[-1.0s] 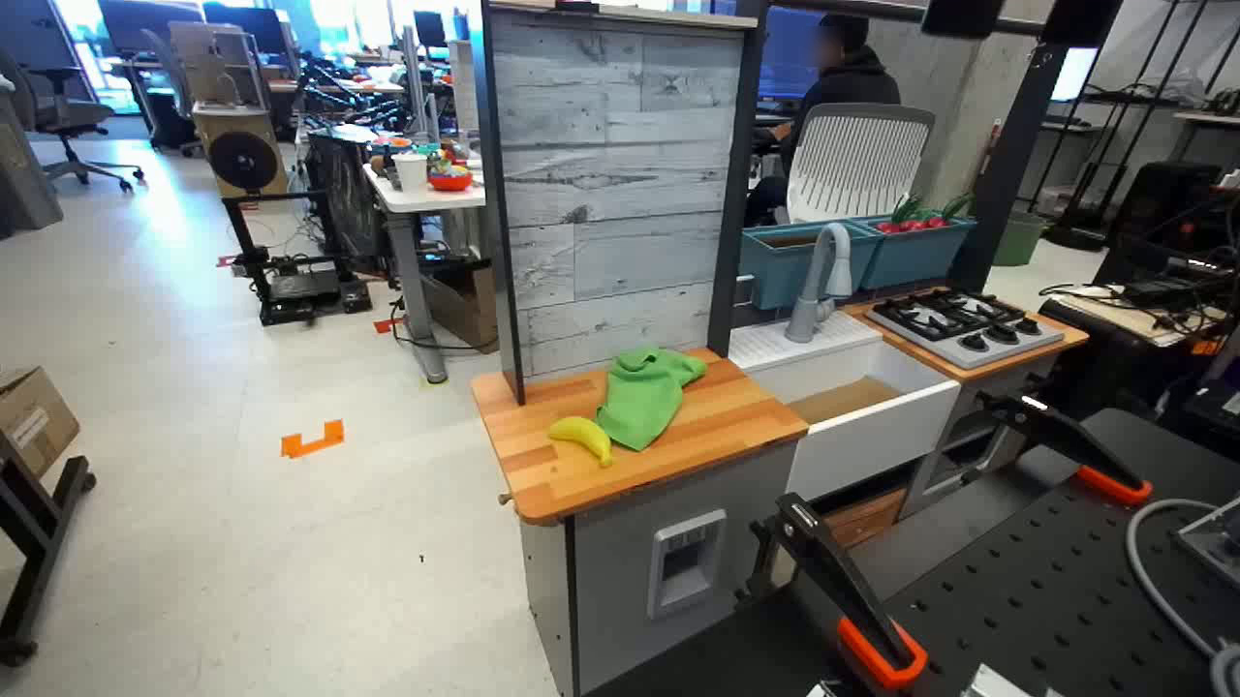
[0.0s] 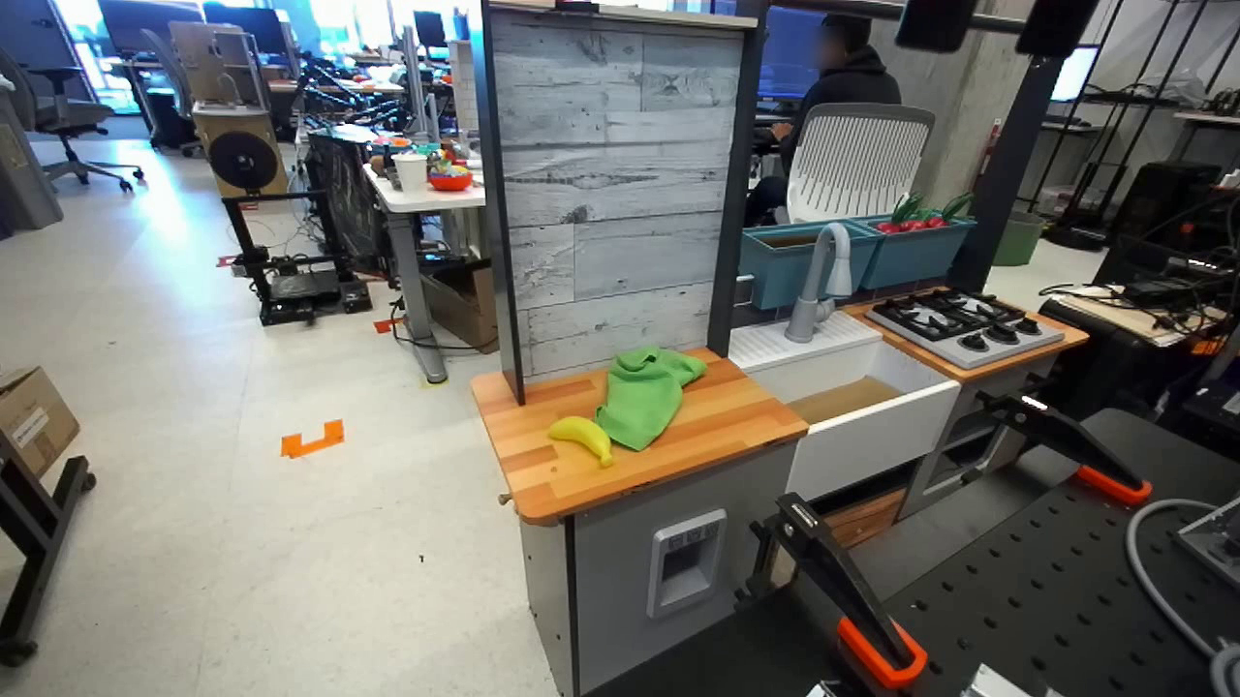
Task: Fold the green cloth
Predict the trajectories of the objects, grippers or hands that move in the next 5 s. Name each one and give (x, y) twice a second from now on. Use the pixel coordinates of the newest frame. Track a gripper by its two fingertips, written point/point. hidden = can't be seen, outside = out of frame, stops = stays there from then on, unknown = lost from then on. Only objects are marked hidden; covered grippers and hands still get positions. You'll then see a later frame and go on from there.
gripper: (1041, 52)/(931, 53) (883, 136)/(776, 137) (817, 204)/(725, 205) (756, 270)/(677, 266) (732, 346)/(660, 343) (712, 390)/(644, 389) (694, 423)/(627, 427) (665, 430)/(613, 434) (645, 427)/(631, 428) (640, 431)/(638, 431) (649, 428)/(646, 428)

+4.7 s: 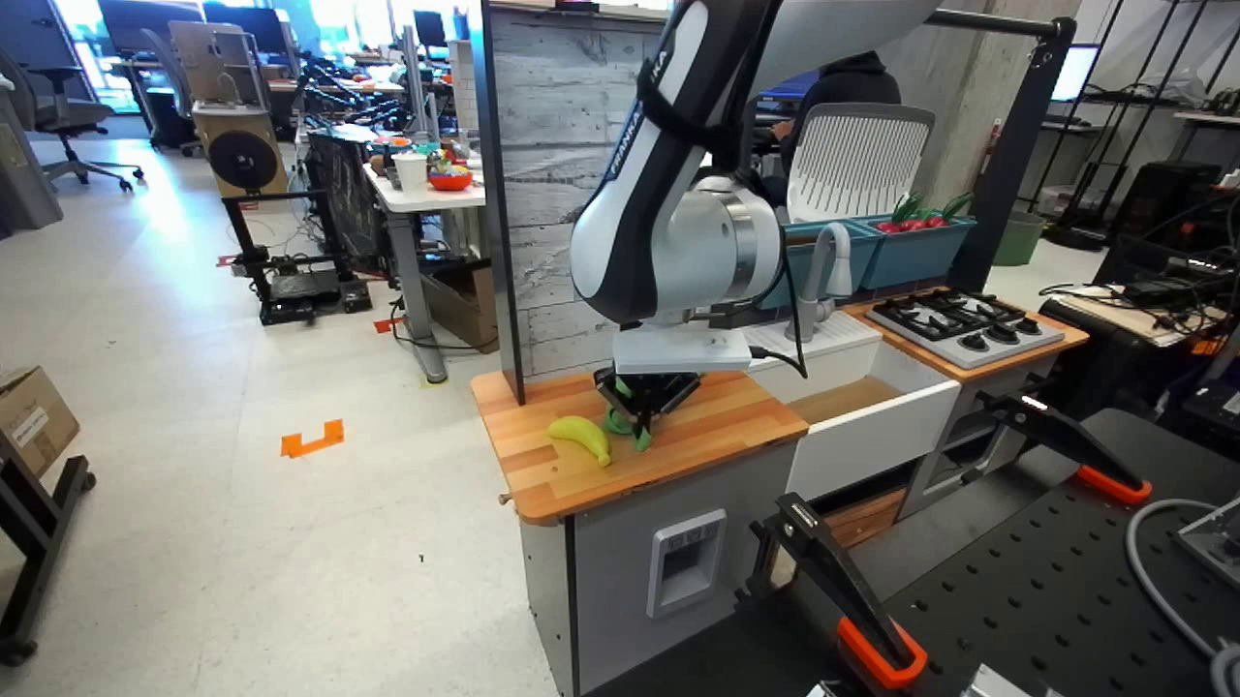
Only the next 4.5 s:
green cloth: (643, 393) (653, 378) (661, 361) (666, 342) (668, 348) (668, 355) (666, 362) (659, 359) stops
gripper: (642, 433)/(639, 433) (652, 410)/(650, 410) (661, 335)/(659, 334) (683, 306)/(680, 305) (690, 317)/(688, 316) (682, 343)/(680, 342) (681, 359)/(679, 358) (693, 366)/(664, 355) (702, 362)/(650, 342) (719, 339)/(664, 319)

